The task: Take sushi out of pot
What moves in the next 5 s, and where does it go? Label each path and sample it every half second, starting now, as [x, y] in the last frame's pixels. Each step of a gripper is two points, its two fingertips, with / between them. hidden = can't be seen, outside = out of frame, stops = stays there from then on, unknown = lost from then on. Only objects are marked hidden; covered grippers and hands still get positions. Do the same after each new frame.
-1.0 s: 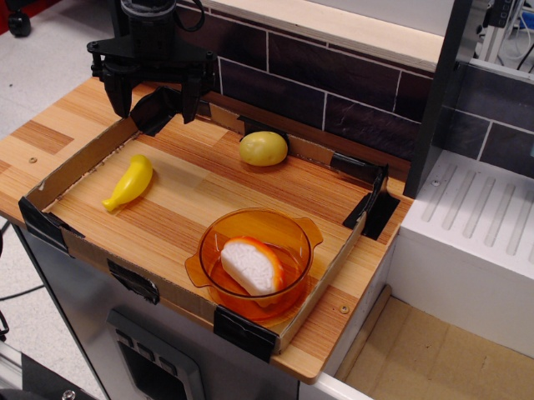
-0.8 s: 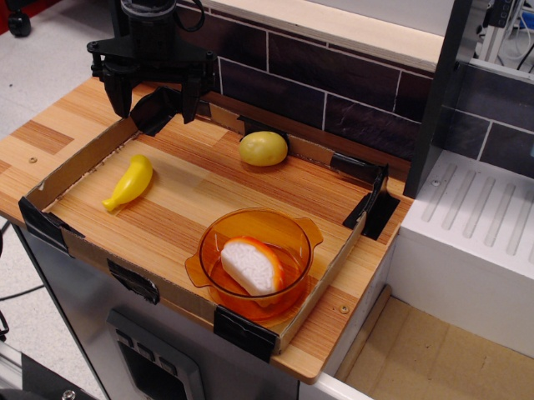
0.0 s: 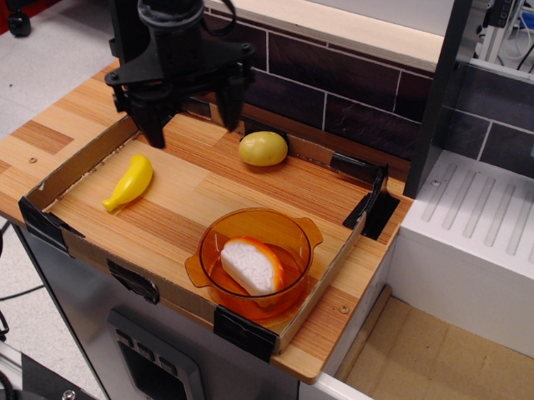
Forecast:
orange and white toy sushi: [252, 267] [252, 267] [252, 267] [252, 268] [251, 269] [252, 268] [255, 266] [247, 185] [202, 131] [177, 138] [176, 138]
black robot gripper: [159, 148]/[231, 130] [201, 208]/[276, 183] [229, 278]/[304, 255] [233, 287]/[305, 259] [221, 288]/[290, 261] [227, 290]/[288, 266] [233, 283]/[283, 266] [225, 204]/[278, 181] [185, 149]/[227, 127] [164, 155]/[201, 134] [163, 152]/[199, 136]

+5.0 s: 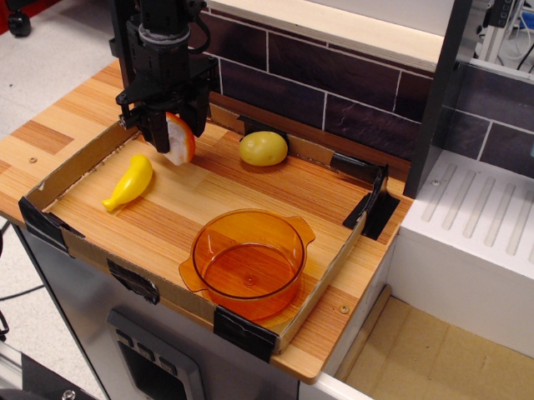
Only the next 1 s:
orange and white toy sushi: [176, 138] [167, 150] [169, 153]

